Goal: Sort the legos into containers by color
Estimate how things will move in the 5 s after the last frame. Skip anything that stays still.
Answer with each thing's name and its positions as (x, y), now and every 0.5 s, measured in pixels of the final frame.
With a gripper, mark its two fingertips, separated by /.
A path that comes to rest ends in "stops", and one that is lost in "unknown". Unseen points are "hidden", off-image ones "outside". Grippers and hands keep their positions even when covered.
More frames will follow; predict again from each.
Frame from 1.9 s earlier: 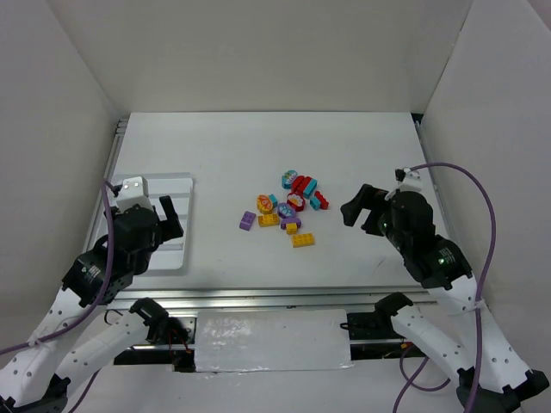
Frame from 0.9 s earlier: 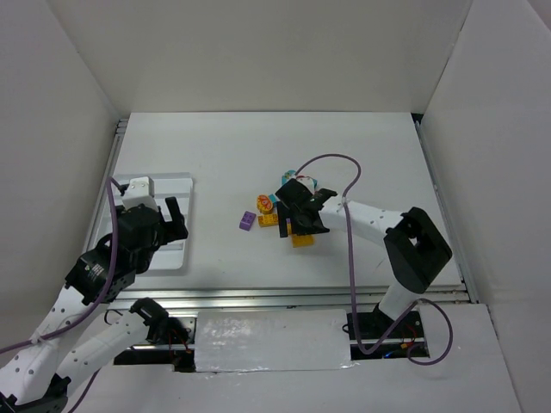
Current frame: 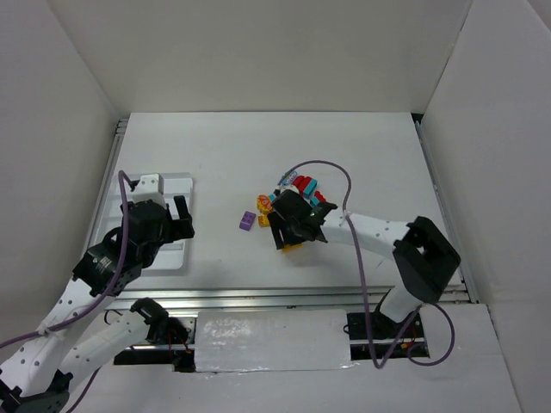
long yellow brick: (292, 245) hidden (260, 242) (260, 242) (237, 228) (182, 194) (163, 184) stops
robot's left gripper: (158, 219)/(191, 216) (220, 221)/(244, 219) (251, 245)/(264, 244) (260, 248)/(265, 248) (229, 222)/(237, 220) (165, 187)/(171, 181) (152, 181)/(156, 174) (147, 193)/(157, 170) (175, 171)/(196, 151) (169, 208)/(197, 197) (166, 215)/(195, 206)
robot's right gripper: (278, 243)/(298, 237) (249, 260)/(263, 241) (247, 252)/(262, 232) (248, 254)/(262, 233) (247, 249)/(268, 224) (255, 243)/(277, 220) (259, 246)/(280, 222) (260, 247)/(281, 224) (278, 211)/(305, 211) (284, 224)/(303, 225) (287, 230)/(299, 229)

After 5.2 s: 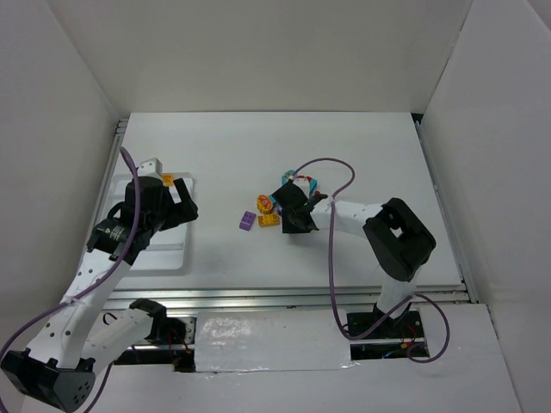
purple curved brick: hidden hidden (252, 240) (248, 243) (240, 234) (201, 210) (169, 206) (161, 205) stops
robot's left gripper: (166, 215)/(195, 206) (188, 214)/(214, 208) (232, 232)/(248, 227) (244, 235)/(254, 233) (249, 233)/(255, 232) (196, 201)/(204, 197) (152, 208)/(158, 199) (144, 210)/(157, 189) (127, 183)/(146, 158) (132, 207)/(161, 193) (136, 209)/(165, 197)
robot's right gripper: (288, 229)/(299, 229) (261, 245)/(270, 239) (253, 251)/(260, 241) (250, 250)/(257, 240) (252, 250)/(259, 240) (256, 248)/(263, 239) (253, 249)/(260, 240) (252, 248)/(259, 239) (197, 183)/(207, 180) (183, 195)/(191, 191) (176, 181)/(184, 178)

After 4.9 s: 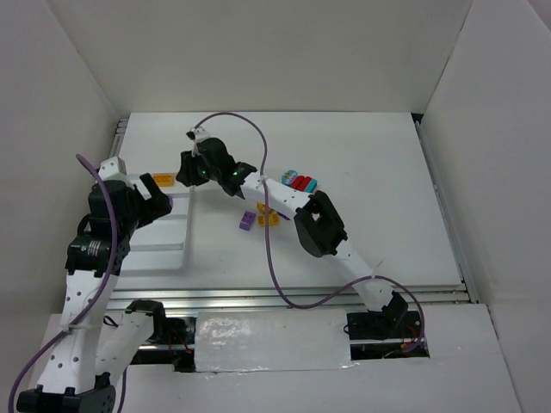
long yellow brick: (269, 220) (269, 220) (269, 220) (269, 220) (269, 220) (269, 220) (266, 226) (253, 234) (240, 240) hidden (187, 177)
robot's left gripper: (136, 209)/(166, 196) (135, 211)/(166, 199) (136, 212)/(167, 200) (140, 211)/(171, 200) (159, 212)/(188, 205) (160, 212)/(189, 205) (160, 212)/(189, 205) (212, 220)/(231, 213) (240, 233)/(251, 229) (244, 232)/(249, 231) (170, 178)/(177, 172)
robot's right gripper: (177, 180)/(185, 177) (174, 186)/(182, 184) (166, 182)/(185, 179) (222, 175)/(246, 174) (257, 213)/(281, 211) (257, 219)/(280, 216) (259, 221)/(278, 218) (237, 238)/(252, 222) (232, 244)/(246, 226) (234, 238)/(248, 221) (248, 222)/(273, 206)

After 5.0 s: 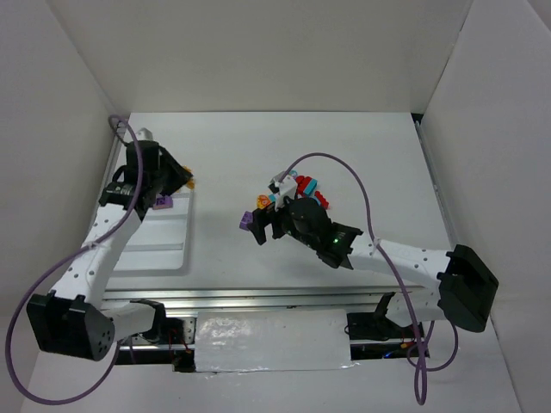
long yellow brick: (188, 177) (164, 183) (147, 186) (146, 187) hidden hidden hidden (146, 187) stops
yellow oval brick with orange print: (264, 204) (264, 204) (264, 204) (264, 204) (264, 204) (258, 206) (239, 212) (240, 212) (241, 209) (248, 210) (253, 224)
small teal brick: (272, 200) (272, 200) hidden hidden hidden hidden hidden hidden hidden (256, 203) (263, 217)
robot's left gripper: (184, 180)/(191, 175) (143, 180)/(148, 173) (133, 196)/(146, 174) (141, 170)/(159, 145) (158, 199)/(183, 186) (167, 205)/(191, 194) (206, 203)/(221, 192) (230, 211)/(242, 204) (241, 208)/(245, 205) (242, 203)/(247, 203) (250, 218)/(253, 222)
robot's right gripper: (247, 224)/(271, 208) (249, 222)/(274, 208) (246, 226)/(270, 212) (251, 207)/(275, 202) (253, 204)/(277, 195) (257, 205)/(275, 198) (243, 212)/(260, 199) (236, 217)/(253, 203) (237, 210)/(255, 198) (257, 218)/(275, 201) (267, 222)/(273, 205)

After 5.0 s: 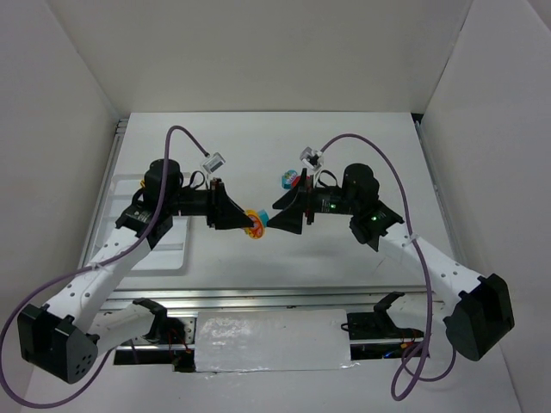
yellow oval brick with orange print: (253, 224) (255, 223) (236, 195) (146, 181) (126, 181) stops
small teal brick: (263, 217) (264, 214) (281, 194) hidden hidden (284, 198) (281, 199) (269, 210) (258, 203) hidden hidden
robot's left gripper: (250, 218)/(253, 222) (253, 217)/(255, 222) (230, 191)/(236, 192) (137, 184)/(144, 175) (117, 184)/(124, 174) (123, 167)/(140, 144) (241, 180)/(260, 203) (260, 193)/(271, 222) (264, 203)/(270, 217) (175, 184)/(187, 180) (148, 223)/(156, 213)
robot's right gripper: (267, 222)/(273, 205) (264, 220)/(264, 212) (279, 197)/(282, 194) (293, 190)/(300, 190) (288, 195)/(295, 195) (280, 201)/(286, 201) (278, 199)/(283, 200) (266, 215)/(268, 216) (257, 212)/(262, 215) (284, 194)/(299, 201) (288, 199)/(306, 204)

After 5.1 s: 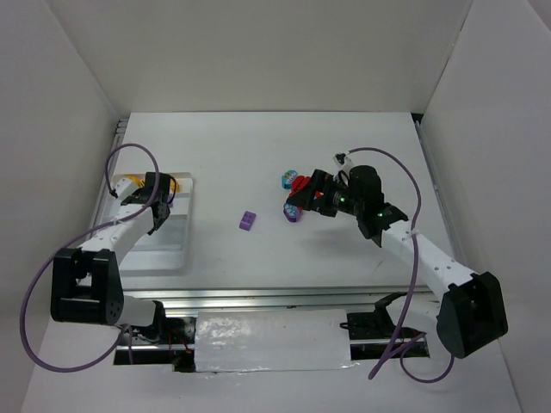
purple rectangular brick: (247, 221) (247, 221) (247, 221) (247, 222) (236, 218) (197, 206) (170, 202) (178, 205) hidden hidden hidden
robot's left gripper: (147, 227)/(155, 217) (142, 236)/(159, 214) (226, 194)/(253, 196) (244, 211)/(264, 216) (239, 215)/(249, 217) (165, 192)/(174, 185) (149, 199)/(161, 187) (151, 196)/(173, 177) (189, 203)/(217, 195) (194, 206)/(222, 199) (197, 207)/(224, 200)
robot's right gripper: (288, 200)/(306, 205) (284, 206)/(306, 210) (292, 195)/(318, 200) (299, 201)/(325, 205) (299, 201)/(324, 205) (296, 203)/(322, 206) (295, 205)/(320, 207) (295, 210)/(322, 210) (284, 213)/(309, 210) (284, 215)/(301, 211) (276, 219)/(291, 214)

